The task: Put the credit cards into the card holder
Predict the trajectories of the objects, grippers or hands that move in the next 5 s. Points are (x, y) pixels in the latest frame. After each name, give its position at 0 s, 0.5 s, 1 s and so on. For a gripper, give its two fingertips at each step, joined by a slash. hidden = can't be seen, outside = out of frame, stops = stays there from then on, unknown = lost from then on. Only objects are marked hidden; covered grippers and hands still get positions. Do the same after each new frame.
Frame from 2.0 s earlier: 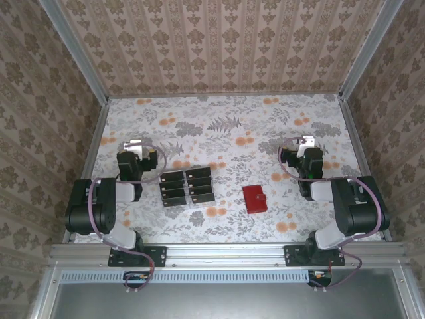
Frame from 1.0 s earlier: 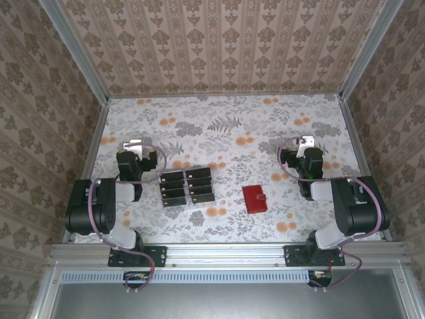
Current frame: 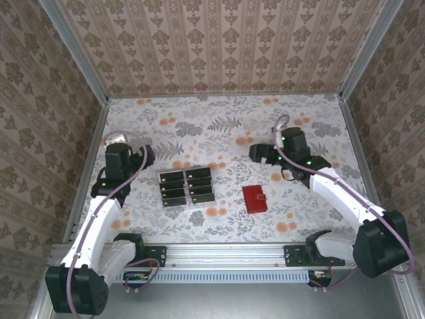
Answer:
clear stand with black cards: (187, 188) (187, 188) (188, 186) (191, 182) (207, 164) (238, 144) (250, 142) stops
black credit card: (174, 202) (174, 202) (176, 200) (178, 196) (196, 179) (225, 157) (238, 154) stops
robot's left gripper: (123, 158)/(146, 149) (148, 184)/(170, 177) (156, 183)/(177, 176) (165, 177)/(185, 170) (183, 161)/(203, 155) (216, 139)/(236, 136) (223, 138)/(243, 136) (208, 132)/(228, 129) (185, 160)/(206, 156) (184, 173)/(205, 169) (185, 174)/(206, 170)
robot's right gripper: (253, 150)/(273, 150) (217, 195)/(238, 186) (213, 200)/(232, 191) (217, 189)/(237, 183) (234, 170)/(254, 169) (260, 155)/(280, 159) (261, 153)/(281, 157) (256, 172)/(274, 173) (256, 197)/(269, 196) stops

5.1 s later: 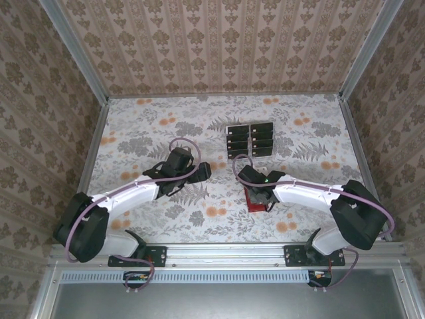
red card holder: (256, 198) (257, 198) (258, 197) (255, 196) (238, 195) (222, 187) (210, 178) (205, 178) (203, 179) (202, 181) (202, 188)
robot's left gripper: (186, 174)/(206, 170) (186, 174)/(207, 169) (186, 174)/(207, 169) (186, 173)/(206, 169) (184, 176)/(205, 172) (188, 178)/(206, 171) (190, 171)/(203, 162) (194, 165)/(201, 159) (196, 163)/(196, 162) (193, 164)/(194, 163) (195, 172)/(196, 172)
robot's right gripper: (256, 195)/(266, 193) (256, 195)/(266, 193) (261, 194)/(262, 194) (257, 190)/(258, 190) (240, 193)/(241, 193) (223, 183)/(224, 183) (210, 173)/(211, 173) (205, 173)/(205, 173) (208, 173)/(208, 173) (226, 179)/(226, 179) (220, 180)/(227, 180)

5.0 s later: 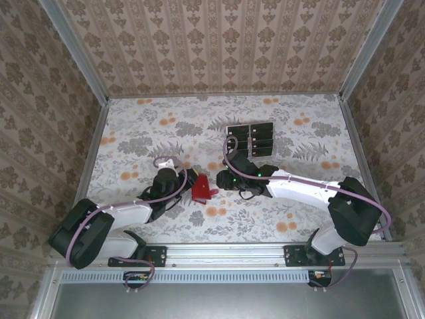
red card holder: (202, 188) (202, 186) (202, 186) (203, 189) (204, 191) (207, 191) (207, 193) (206, 195) stops
robot's left gripper: (195, 172)/(196, 172) (195, 169)/(196, 169) (196, 169)/(196, 169) (193, 171)/(199, 167) (183, 175)/(198, 169) (187, 178)/(204, 174) (187, 180)/(203, 176) (181, 190)/(193, 186) (177, 193)/(190, 189) stops
robot's right gripper: (220, 180)/(227, 180) (219, 188)/(228, 190) (214, 187)/(221, 189) (216, 186)/(216, 186) (217, 181)/(217, 181) (214, 181)/(215, 181) (217, 180)/(217, 180) (232, 190)/(233, 190) (233, 191)/(240, 192) (217, 188)/(226, 189) (211, 192)/(219, 193)

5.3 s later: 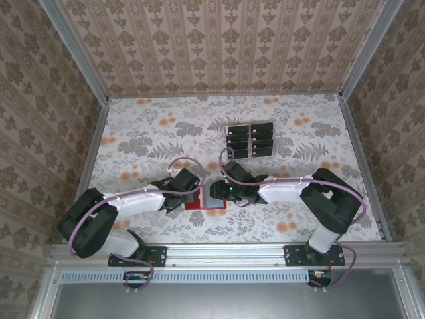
robot's left gripper: (176, 193)/(190, 191) (176, 193)/(190, 191) (155, 188)/(173, 182) (155, 191)/(174, 185) (166, 188)/(184, 184) (173, 196)/(192, 195) (168, 197)/(186, 195) (168, 193)/(188, 192) (165, 181)/(187, 177) stops
robot's right gripper: (212, 192)/(220, 193) (203, 189)/(211, 190) (191, 194)/(199, 194) (186, 195)/(196, 196) (197, 194)/(206, 193) (208, 197)/(216, 197) (209, 196)/(216, 197) (207, 169)/(217, 169) (248, 140)/(260, 140) (251, 137)/(264, 136) (240, 152)/(251, 145)

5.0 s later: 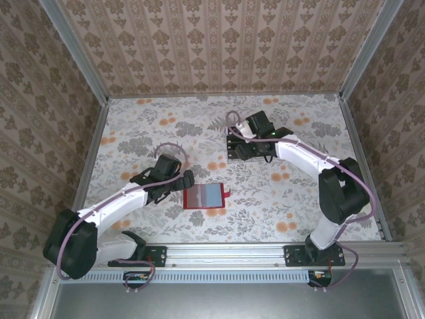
clear stand with black cards: (250, 142) (250, 142) (250, 142) (251, 141) (259, 146) (263, 149) stops
black credit card: (238, 154) hidden (238, 154) (238, 154) hidden hidden hidden hidden (211, 184) (214, 192) (219, 192)
robot's left gripper: (166, 182)/(188, 178) (165, 181)/(187, 176) (165, 181)/(187, 175) (166, 181)/(187, 176) (167, 180)/(189, 175) (168, 180)/(189, 175) (168, 180)/(190, 175) (166, 181)/(188, 176) (162, 186)/(184, 182) (162, 189)/(185, 186) (166, 189)/(189, 188)
robot's right gripper: (240, 151)/(251, 144) (233, 155)/(241, 146) (235, 154)/(242, 145) (239, 153)/(243, 148) (243, 154)/(244, 153) (245, 151)/(246, 150) (244, 148)/(244, 148) (230, 155)/(231, 155) (211, 187)/(212, 187) (214, 196)/(214, 196) (221, 194)/(221, 194)

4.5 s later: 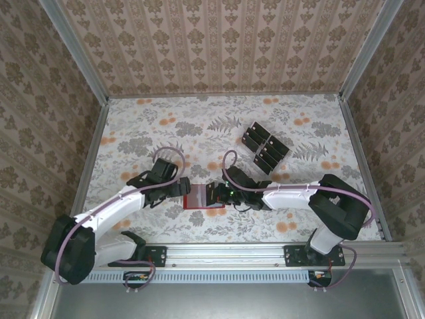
black credit card: (214, 193) (219, 191) (222, 191) (222, 189) (222, 188) (221, 186) (219, 187) (216, 187) stops
robot's left gripper: (162, 189)/(185, 186) (166, 189)/(189, 188) (175, 187)/(198, 189) (176, 186)/(198, 189) (173, 188)/(196, 190) stops
robot's right gripper: (213, 195)/(214, 195) (220, 194)/(221, 194) (223, 193)/(224, 193) (225, 191)/(225, 192) (222, 190)/(223, 190) (221, 188)/(221, 189) (216, 189)/(216, 190) (215, 190)/(216, 190) (214, 190)/(215, 190) (216, 190)/(216, 190) (218, 189)/(218, 189)

